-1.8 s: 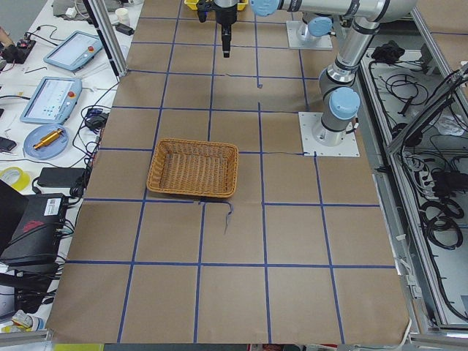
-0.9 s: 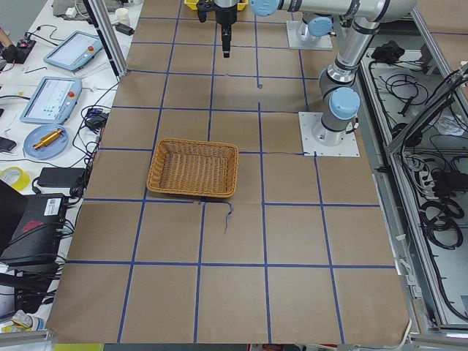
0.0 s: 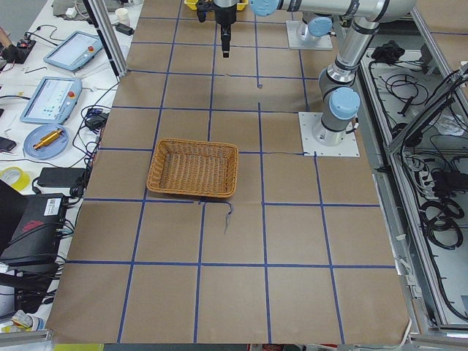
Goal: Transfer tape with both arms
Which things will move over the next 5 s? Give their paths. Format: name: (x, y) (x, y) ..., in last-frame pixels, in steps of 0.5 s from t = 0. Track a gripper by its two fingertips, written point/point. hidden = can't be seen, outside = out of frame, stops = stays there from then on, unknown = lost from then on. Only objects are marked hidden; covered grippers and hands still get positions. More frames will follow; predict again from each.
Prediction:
robot's right gripper: outside outside outside outside outside outside (220, 3)/outside (220, 5)/outside (220, 3)/outside outside outside

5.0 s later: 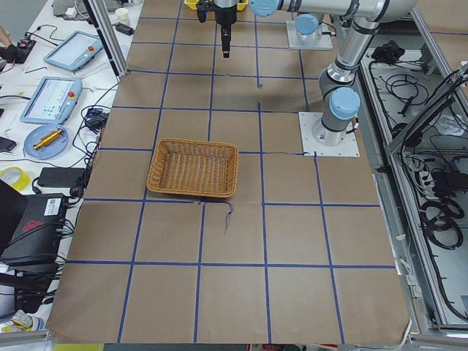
yellow tape roll: hidden hidden (196, 47) (196, 62) (195, 68) (195, 69) (195, 69) (194, 68) (193, 67) (192, 68) (189, 81)
robot's left gripper: (227, 59)/(226, 44) (227, 59)/(227, 44) (227, 59)/(227, 44) (227, 59)/(227, 44) (225, 62)/(226, 48) (213, 82)/(210, 68) (208, 78)/(196, 67) (206, 73)/(194, 64) (205, 75)/(198, 70) (197, 72)/(195, 69) (189, 85)/(188, 82)
robot's right gripper: outside (204, 28)/(204, 26) (194, 60)/(195, 57) (194, 71)/(195, 69) (192, 65)/(194, 56) (194, 27)/(196, 16) outside outside stops

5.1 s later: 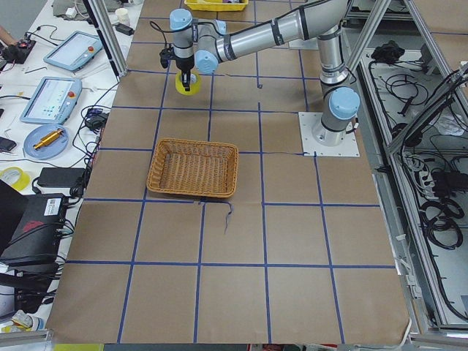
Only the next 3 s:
yellow tape roll: (188, 83) (192, 113) (195, 143) (199, 173) stops
robot's left gripper: (188, 92)/(188, 89) (191, 136)/(193, 133) (197, 172)/(199, 168) (196, 181)/(198, 172) (192, 152)/(198, 135) (210, 91)/(210, 76) (221, 57)/(221, 45)

